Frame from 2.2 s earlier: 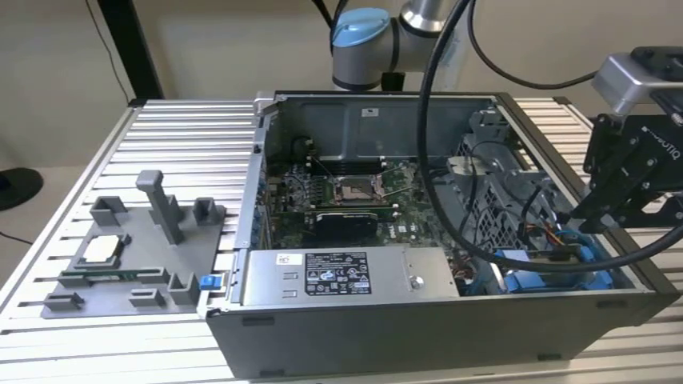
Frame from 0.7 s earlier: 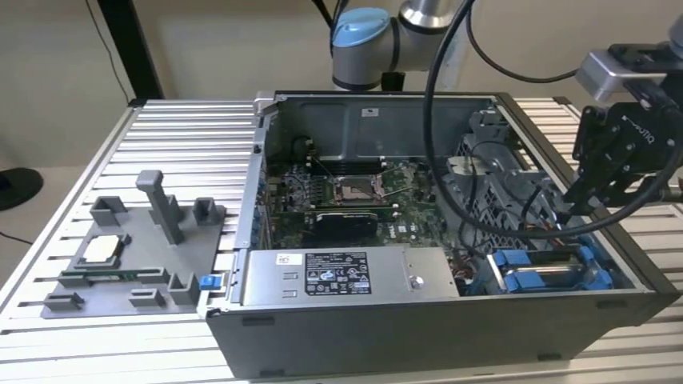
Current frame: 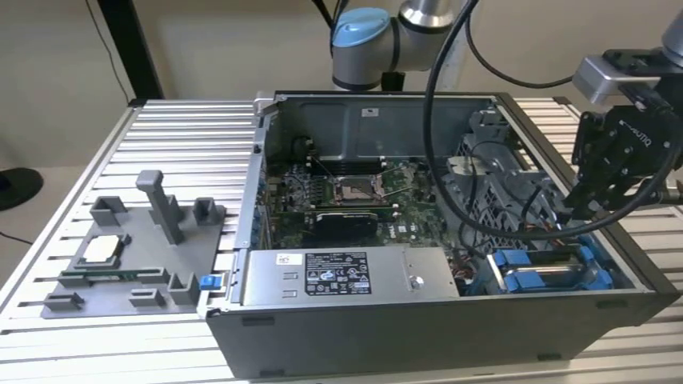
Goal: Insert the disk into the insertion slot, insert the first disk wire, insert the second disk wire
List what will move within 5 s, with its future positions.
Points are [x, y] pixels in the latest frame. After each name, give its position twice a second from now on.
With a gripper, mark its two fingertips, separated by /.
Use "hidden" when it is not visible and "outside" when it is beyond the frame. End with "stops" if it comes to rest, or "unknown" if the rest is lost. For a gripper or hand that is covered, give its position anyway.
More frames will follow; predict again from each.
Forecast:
gripper: [563, 176]/[601, 232] [561, 174]/[597, 229] [560, 178]/[596, 232] [557, 179]/[593, 232] [556, 180]/[590, 232] [555, 180]/[590, 233] [564, 208]/[569, 215] [565, 212]/[565, 212] [570, 205]/[570, 205] stops

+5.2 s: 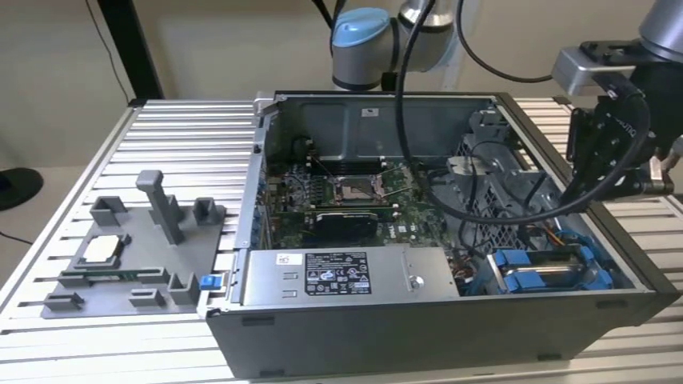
gripper: [569, 206]/[569, 206] [564, 210]/[564, 210] [562, 216]/[562, 216] [562, 221]/[562, 221] [562, 223]/[562, 223] [562, 223]/[562, 223] [562, 223]/[562, 223] [562, 224]/[562, 224] [562, 228]/[562, 228] [559, 231]/[559, 231] [557, 233]/[557, 233]

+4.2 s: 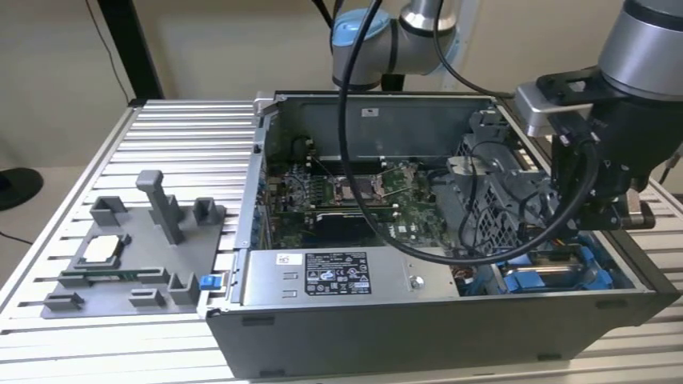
gripper: [560, 229]/[560, 229] [558, 232]/[558, 232] [557, 234]/[557, 234] [557, 237]/[557, 237] [556, 239]/[556, 239] [555, 241]/[555, 241] stops

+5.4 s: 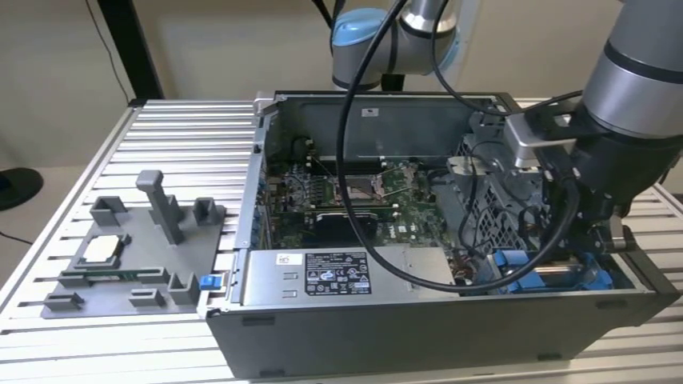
gripper: [551, 246]/[551, 246] [551, 246]/[551, 246] [555, 239]/[555, 239] [557, 241]/[557, 241] [556, 243]/[556, 243] [555, 243]/[555, 243] [554, 244]/[554, 244] [552, 245]/[552, 245] [551, 247]/[551, 247] [549, 249]/[549, 249] [540, 217]/[568, 272]

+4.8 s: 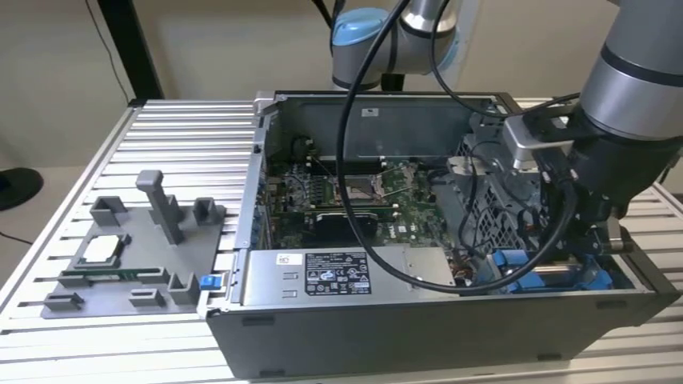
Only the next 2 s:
gripper: [549, 249]/[549, 249] [543, 205]/[577, 269] [552, 191]/[589, 256] [562, 177]/[602, 241] [563, 175]/[604, 240]

